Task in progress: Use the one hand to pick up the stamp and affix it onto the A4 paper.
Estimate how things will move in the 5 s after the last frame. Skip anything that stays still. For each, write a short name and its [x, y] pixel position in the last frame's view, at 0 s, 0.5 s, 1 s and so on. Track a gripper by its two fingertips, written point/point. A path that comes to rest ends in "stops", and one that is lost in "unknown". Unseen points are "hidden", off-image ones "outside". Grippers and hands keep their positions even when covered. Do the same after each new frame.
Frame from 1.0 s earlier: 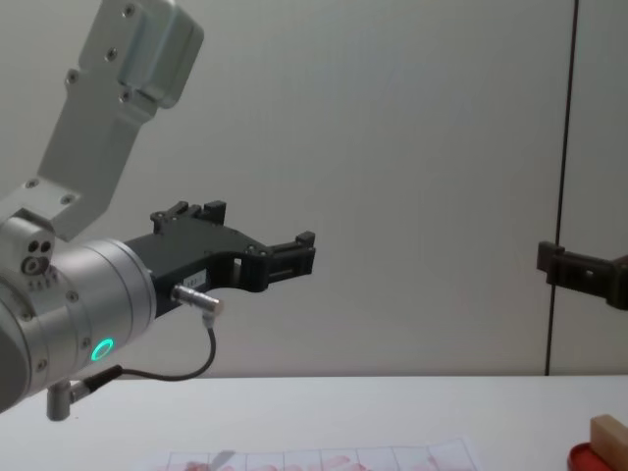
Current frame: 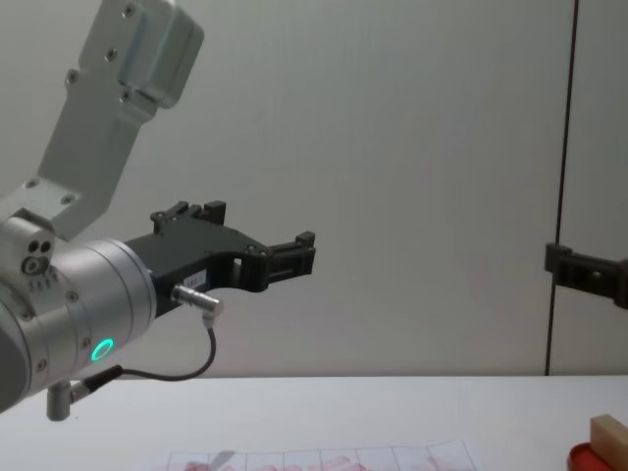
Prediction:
wooden stamp: [614, 444] [614, 444] [614, 444] [614, 444] [614, 444] [614, 444] [612, 450] [602, 444] [572, 394] [528, 342] [478, 401]
round red ink pad: [606, 461] [606, 461] [606, 461] [606, 461] [606, 461] [606, 461] [604, 462] [593, 461] stops
right gripper: [552, 257]/[626, 246] [592, 309]/[626, 298] [601, 372]/[626, 359] [595, 415]/[626, 401] [597, 433]/[626, 418] [611, 444]/[626, 436] [608, 452]/[626, 445] [599, 444]/[622, 438] [570, 392]/[595, 386] [527, 340]/[553, 333] [480, 399]/[506, 396]

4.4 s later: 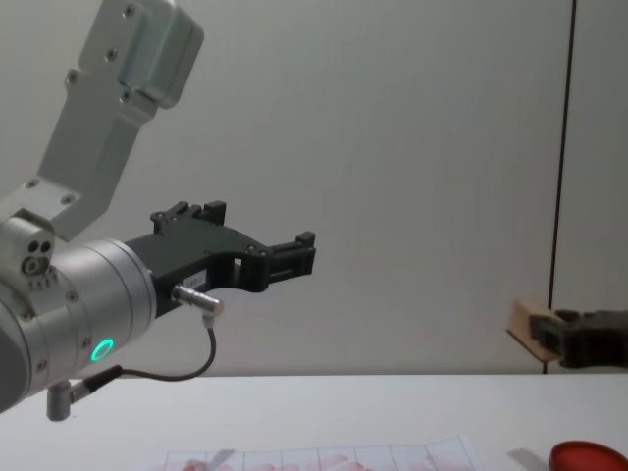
wooden stamp: [538, 331] [488, 389] [438, 448] hidden hidden hidden hidden [459, 377] [517, 395] [575, 413] [588, 438]
right gripper: [537, 328]/[562, 321] [489, 387]/[516, 383] [442, 447]/[469, 446] outside outside outside outside [461, 377]/[485, 367] [518, 395]/[542, 387] [574, 414]/[599, 406] [573, 433]/[617, 420]

